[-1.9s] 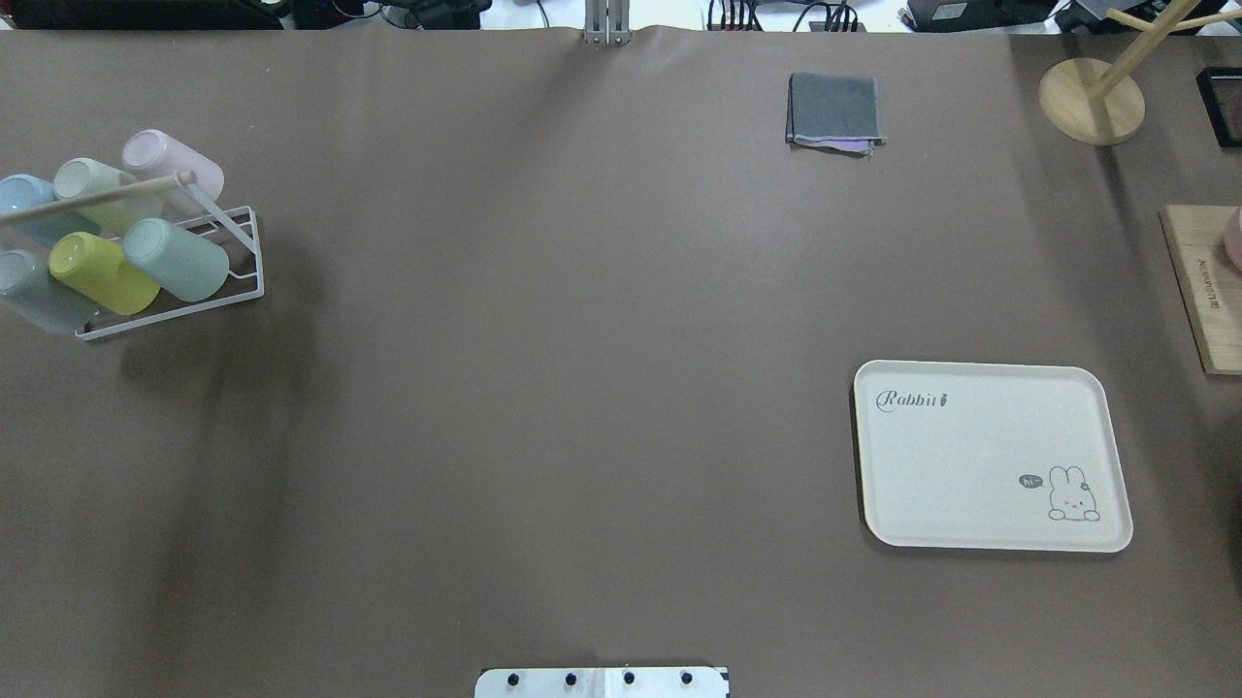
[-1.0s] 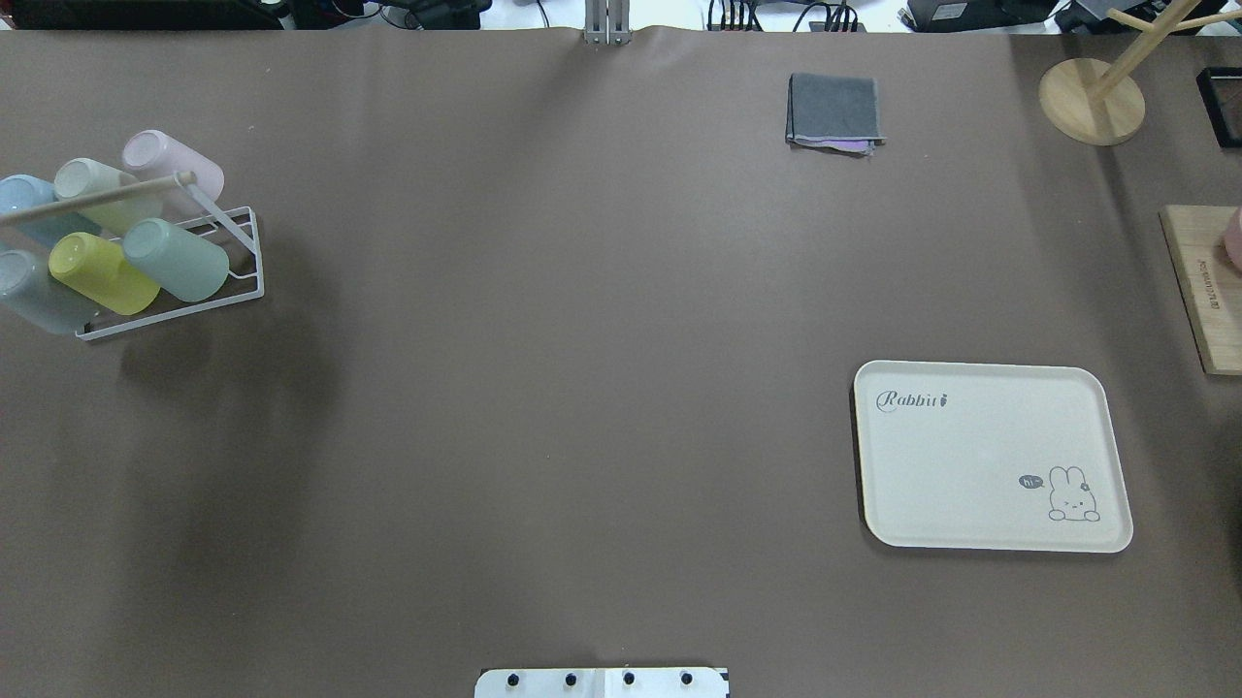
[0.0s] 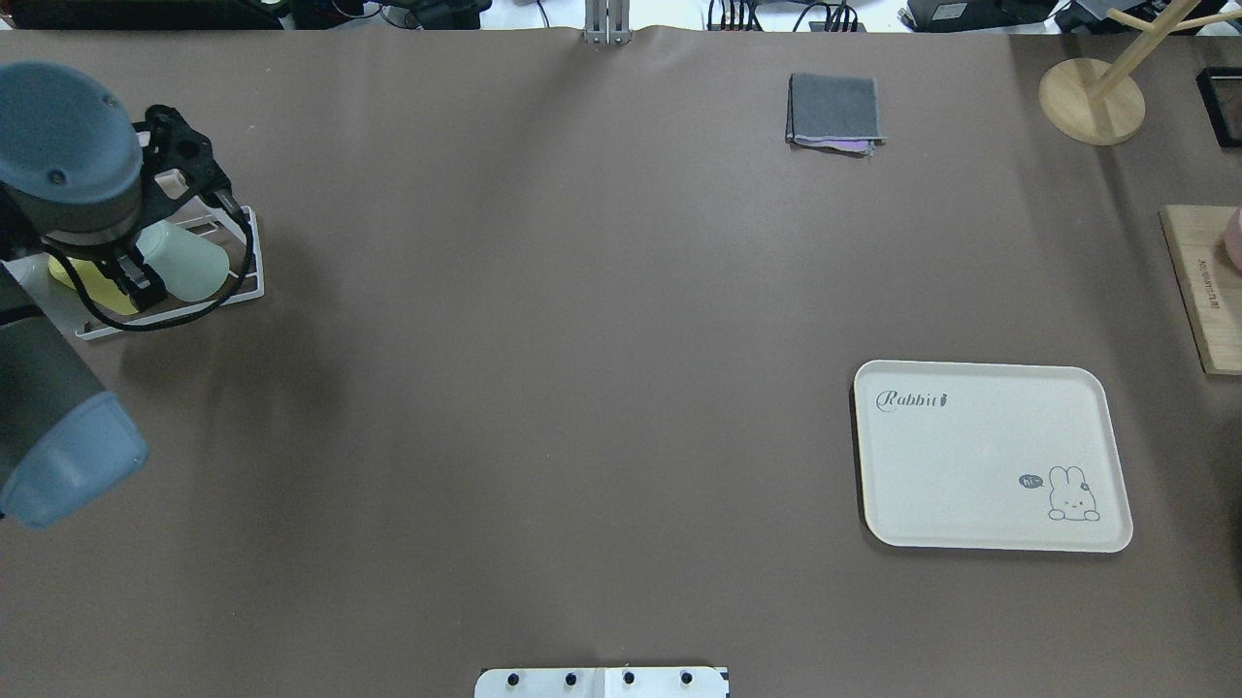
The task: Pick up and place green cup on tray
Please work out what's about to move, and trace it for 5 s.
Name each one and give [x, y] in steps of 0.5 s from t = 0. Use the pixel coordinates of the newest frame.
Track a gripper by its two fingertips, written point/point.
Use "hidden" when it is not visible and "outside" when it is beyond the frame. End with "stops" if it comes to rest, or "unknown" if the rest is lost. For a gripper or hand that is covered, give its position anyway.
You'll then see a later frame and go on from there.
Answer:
robot's left gripper: [71, 208]/[131, 285] [221, 204]/[211, 291] [280, 195]/[237, 273] [273, 206]/[218, 275] [252, 203]/[191, 265] [255, 193]/[194, 250] [228, 204]/[174, 262] [221, 203]/[168, 261] [222, 218]/[170, 275] [227, 237]/[178, 296] [211, 231]/[159, 286]
robot's right gripper: outside outside outside [1140, 353]/[1209, 353] [1097, 426]/[1159, 431] [1074, 472]/[1136, 475] [1070, 492]/[1122, 494] [1110, 505]/[1113, 505] [1115, 503]/[1121, 504] [1104, 497]/[1144, 502] [1096, 491]/[1132, 495]

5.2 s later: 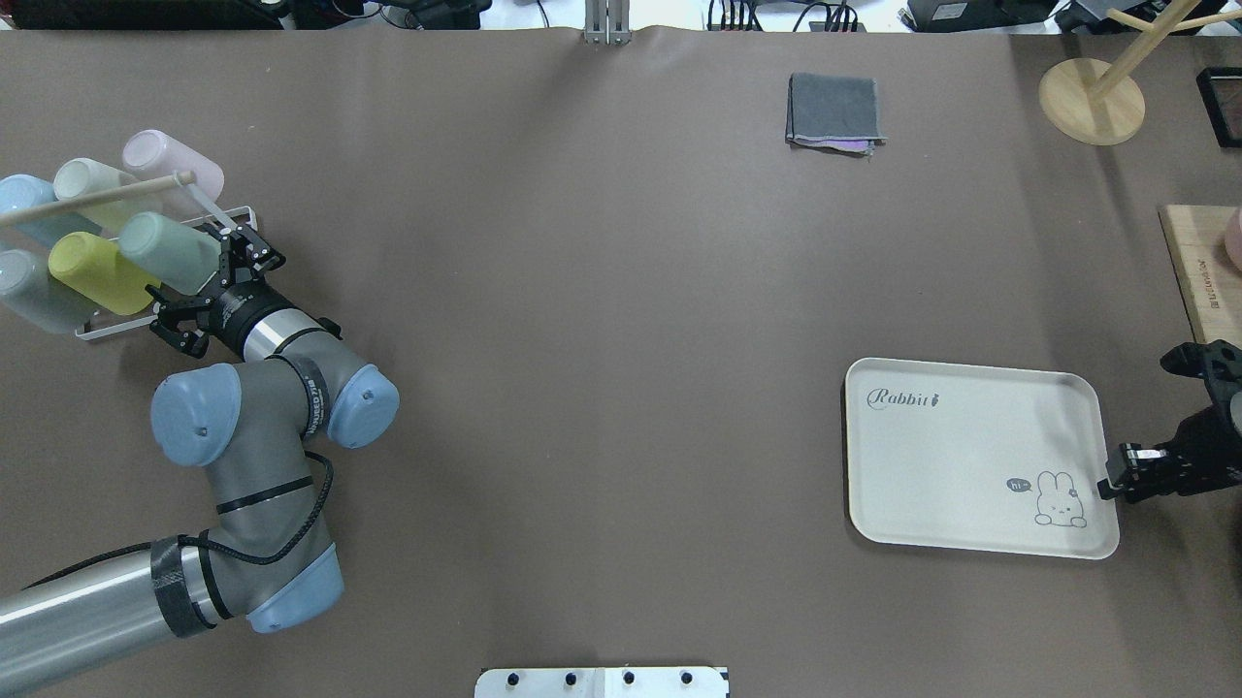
green cup: [171, 252] [168, 251] [171, 242] [167, 242] [163, 246] [163, 244] [163, 243] [160, 240] [153, 231] [116, 254] [147, 342]
white rabbit tray: [980, 458] [983, 457] [986, 452] [984, 396] [945, 307] [836, 237] [736, 249] [662, 295] [635, 317] [622, 334] [612, 353]
robot's left gripper: [204, 234]/[152, 289] [203, 229]/[150, 282] [208, 216]/[152, 268] [191, 213]/[135, 263] [186, 215]/[130, 265] [184, 211]/[126, 259] [180, 214]/[124, 260] [174, 214]/[128, 251] [159, 199]/[112, 237] [115, 205]/[66, 251] [123, 323]/[113, 385]
robot's right gripper: [1098, 491]/[1124, 495] [1101, 491]/[1114, 493] [1106, 488]/[1109, 488] [1122, 443]/[1126, 443] [1083, 353]/[1085, 353] [963, 272]/[966, 273] [850, 283]/[853, 284] [784, 337]/[787, 338] [756, 356]/[759, 357] [744, 365]/[748, 366] [735, 374]/[738, 374]

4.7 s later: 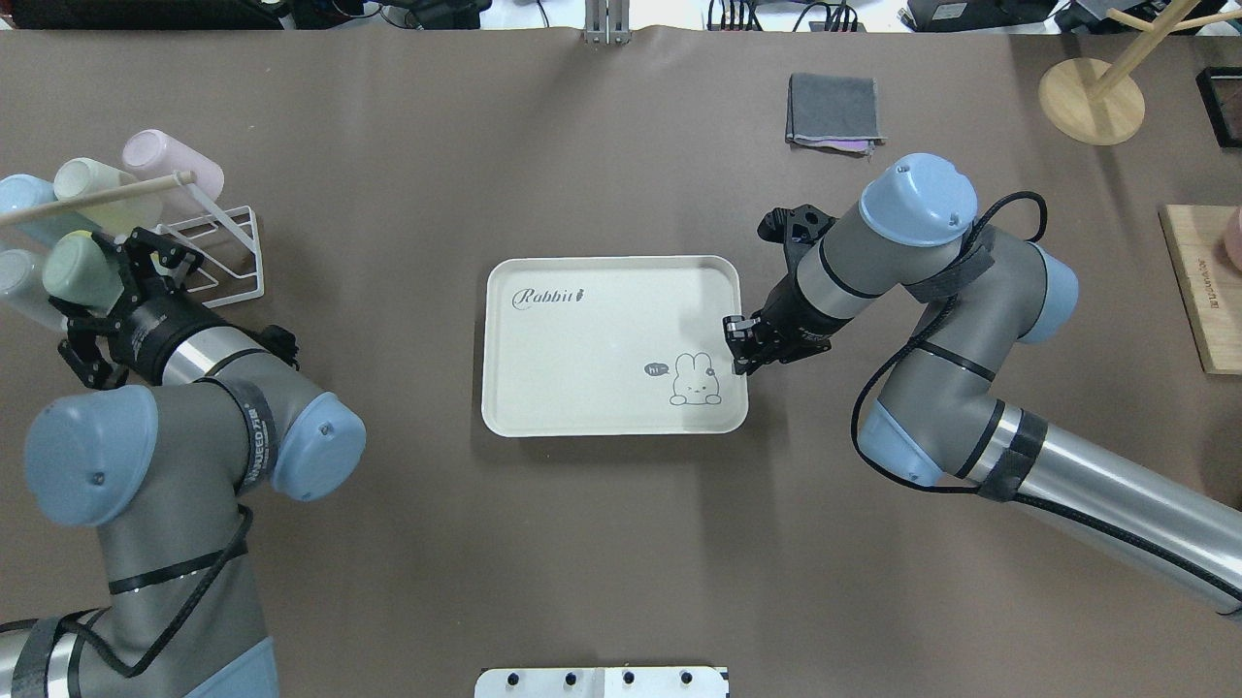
green cup: [91, 273] [211, 388] [392, 379] [530, 357] [606, 332] [600, 319] [594, 312] [593, 319] [592, 327] [593, 335] [596, 344]
robot's left gripper: [102, 243]/[64, 298] [177, 380]/[194, 437] [351, 391]/[392, 431] [490, 372]/[537, 402] [572, 346]/[621, 372] [585, 320]/[635, 340] [561, 323]/[610, 337] [564, 331]/[613, 342] [569, 336]/[617, 345] [571, 347]/[619, 354] [573, 353]/[621, 361]
robot's right gripper: [739, 368]/[742, 369] [730, 377]/[733, 377] [720, 377]/[725, 377] [734, 327]/[785, 331] [839, 261]/[903, 270] [991, 279]/[1065, 281] [1155, 289]/[1240, 279] outside outside outside outside

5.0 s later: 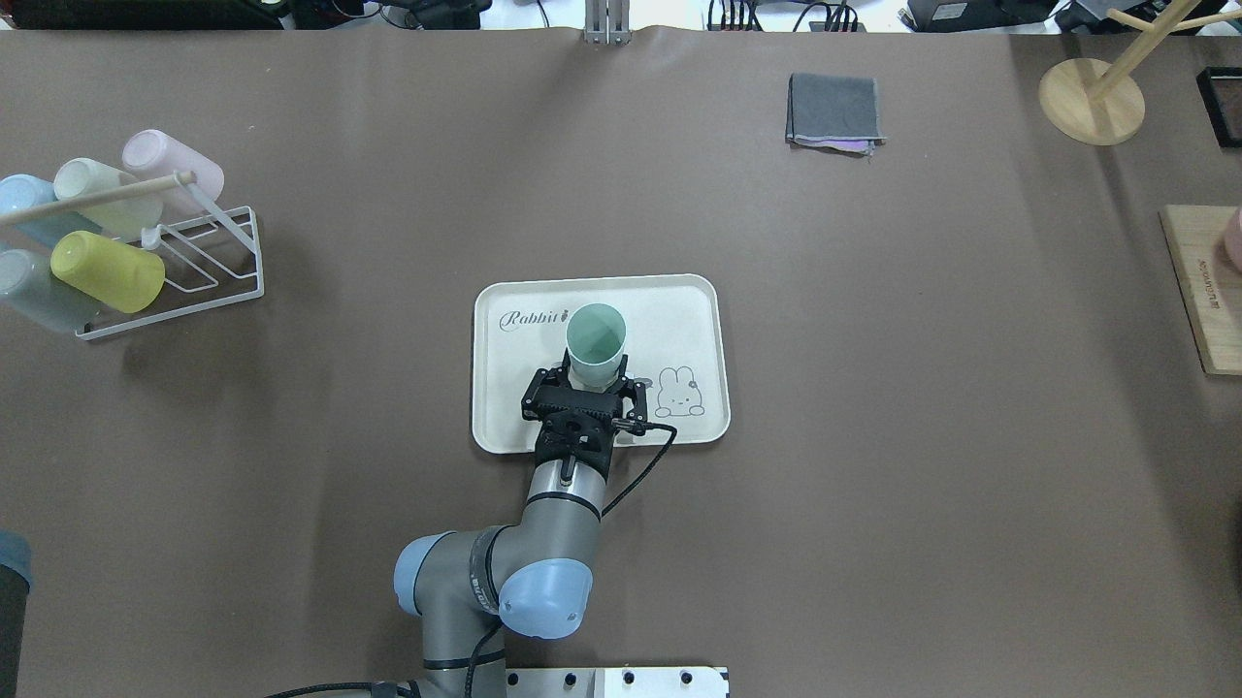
robot's left gripper: [573, 354]/[621, 361] [564, 354]/[632, 364] [555, 335]/[630, 347] [559, 315]/[641, 336] [505, 278]/[587, 315] [311, 177]/[383, 226] [17, 139]/[90, 178] outside outside outside outside

